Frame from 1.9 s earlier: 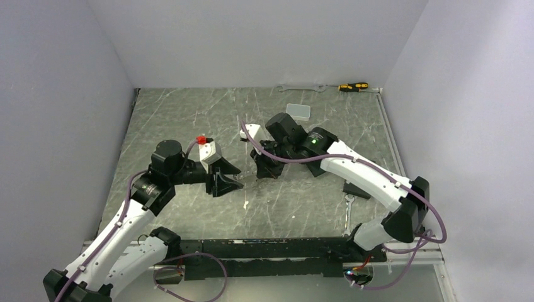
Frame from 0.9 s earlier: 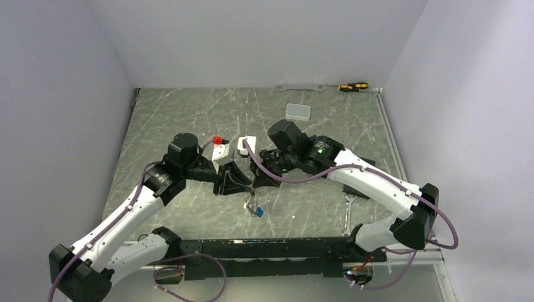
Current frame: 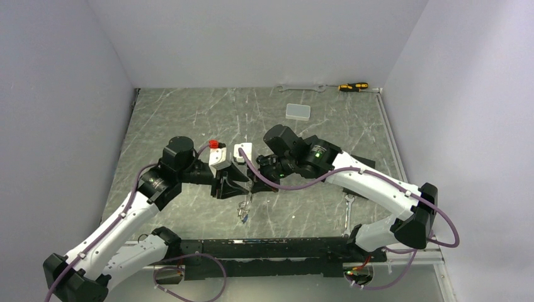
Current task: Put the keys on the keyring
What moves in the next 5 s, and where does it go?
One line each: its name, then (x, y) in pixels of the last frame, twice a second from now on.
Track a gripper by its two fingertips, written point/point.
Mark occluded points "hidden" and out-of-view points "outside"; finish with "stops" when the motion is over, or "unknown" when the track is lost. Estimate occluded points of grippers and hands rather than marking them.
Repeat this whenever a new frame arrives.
large metal keyring with keys: (246, 201) (247, 201) (248, 201) (248, 199) (247, 197) (246, 194) (246, 190) (246, 189) (245, 187) (245, 185) (247, 179)
robot's left gripper: (248, 181)/(248, 192) (250, 183)/(250, 188) (250, 183)/(250, 188) (250, 184)/(250, 187) (250, 186)/(250, 186) (245, 182)/(245, 182) (245, 178)/(245, 178) (245, 175)/(245, 175) (245, 173)/(245, 173) (246, 172)/(246, 172) (235, 159)/(241, 181)
robot's right gripper: (252, 190)/(252, 190) (252, 191)/(252, 191) (252, 190)/(252, 189) (252, 188)/(252, 188) (252, 187)/(252, 187) (257, 178)/(259, 166) (249, 182)/(250, 171) (247, 180)/(247, 173) (246, 178)/(246, 174) (246, 175)/(246, 175) (244, 163)/(245, 163)

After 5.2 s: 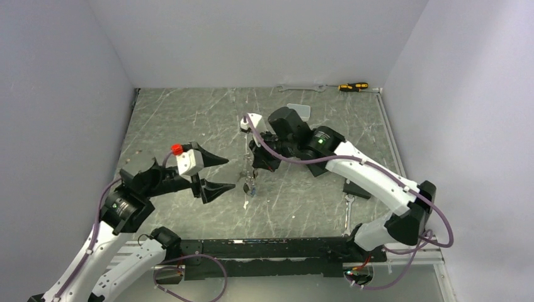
large metal keyring with keys: (249, 174) (251, 179) (251, 178) (248, 178) (247, 184) (250, 193) (252, 202) stops
robot's left gripper: (229, 161)/(235, 183) (236, 171)/(243, 183) (239, 171)/(245, 181) (240, 173)/(243, 178) (238, 178)/(239, 178) (234, 176)/(240, 190) (244, 185)/(246, 197) (255, 190)/(255, 197) (256, 189)/(256, 197) (255, 188)/(256, 194) (255, 190)/(255, 190)
robot's right gripper: (254, 165)/(254, 165) (259, 171)/(259, 171) (250, 169)/(250, 169) (252, 171)/(252, 171) (249, 174)/(249, 174) (253, 181)/(253, 181) (256, 192)/(256, 191) (256, 197)/(256, 197) (259, 198)/(259, 198) (258, 195)/(258, 195) (258, 192)/(258, 192)

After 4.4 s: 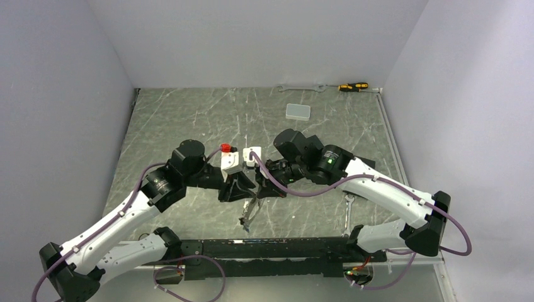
large metal keyring with keys: (250, 208) (252, 206) (253, 203) (254, 198) (252, 191) (252, 189) (252, 187) (250, 185) (249, 185) (250, 183) (254, 178)
robot's left gripper: (255, 187)/(255, 195) (255, 189)/(256, 191) (252, 187)/(252, 191) (254, 189)/(254, 189) (252, 183)/(252, 183) (251, 177)/(251, 177) (252, 174)/(252, 174) (250, 172)/(250, 172) (249, 172)/(249, 172) (249, 171)/(249, 173) (231, 169)/(236, 187)
robot's right gripper: (258, 195)/(258, 195) (258, 193)/(258, 193) (255, 190)/(255, 190) (255, 191)/(255, 190) (261, 176)/(264, 164) (255, 182)/(256, 171) (253, 180)/(253, 173) (251, 179)/(251, 171) (250, 177)/(250, 171) (249, 174)/(249, 174) (254, 168)/(254, 168)

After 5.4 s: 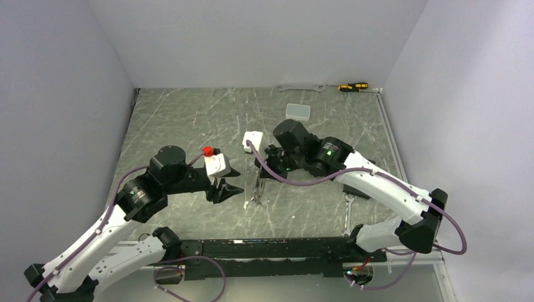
large metal keyring with keys: (259, 185) (250, 199) (248, 202) (253, 201) (255, 201) (255, 200) (253, 195) (250, 192) stops
robot's left gripper: (240, 175)/(243, 190) (252, 183)/(253, 192) (257, 183)/(257, 188) (258, 184)/(258, 187) (258, 184)/(259, 188) (258, 187)/(258, 187) (253, 183)/(253, 183) (252, 182)/(252, 182) (251, 181)/(251, 181) (252, 180)/(252, 180) (252, 176)/(252, 176)
robot's right gripper: (260, 175)/(260, 175) (259, 187)/(259, 187) (260, 189)/(260, 189) (260, 188)/(260, 187) (260, 188)/(260, 188) (260, 189)/(260, 186) (262, 185)/(264, 169) (256, 186)/(256, 173) (255, 185)/(255, 175) stops

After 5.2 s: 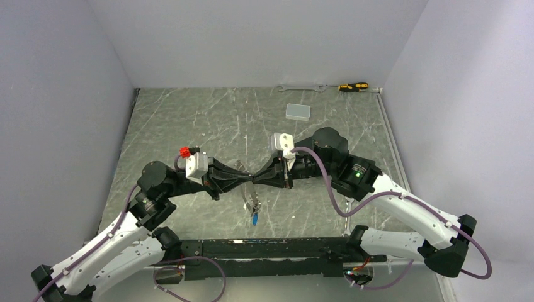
robot's right gripper: (252, 181)/(252, 178) (252, 179)/(252, 179) (253, 181)/(253, 181) (253, 182)/(253, 182) (254, 182)/(254, 182) (254, 184)/(254, 179) (256, 181)/(257, 167) (253, 186)/(252, 175) (249, 186)/(249, 175) (249, 182)/(248, 177) (249, 180)/(249, 180)

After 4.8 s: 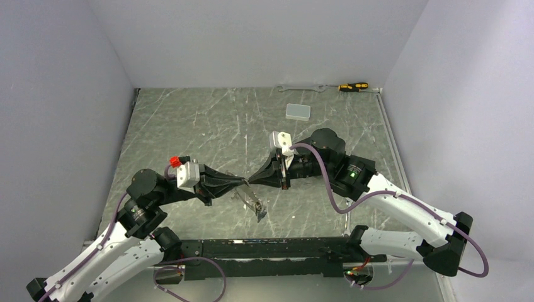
large metal keyring with keys: (248, 196) (243, 196) (242, 196) (244, 196) (247, 198) (247, 199) (245, 200) (246, 200) (247, 194) (247, 186) (227, 171)
robot's left gripper: (245, 180)/(245, 180) (246, 178)/(246, 178) (247, 177)/(247, 177) (249, 181)/(249, 181) (248, 185)/(248, 185) (247, 187)/(247, 187) (244, 191)/(244, 191) (243, 190)/(243, 195) (230, 170)/(237, 200) (209, 159)/(227, 183) (191, 153)/(216, 169)
robot's right gripper: (249, 180)/(249, 180) (249, 180)/(249, 180) (249, 179)/(249, 179) (251, 181)/(251, 181) (251, 185)/(251, 185) (249, 189)/(249, 189) (246, 189)/(246, 189) (247, 191)/(247, 191) (247, 189)/(247, 189) (249, 173)/(249, 173) (229, 162)/(229, 162)

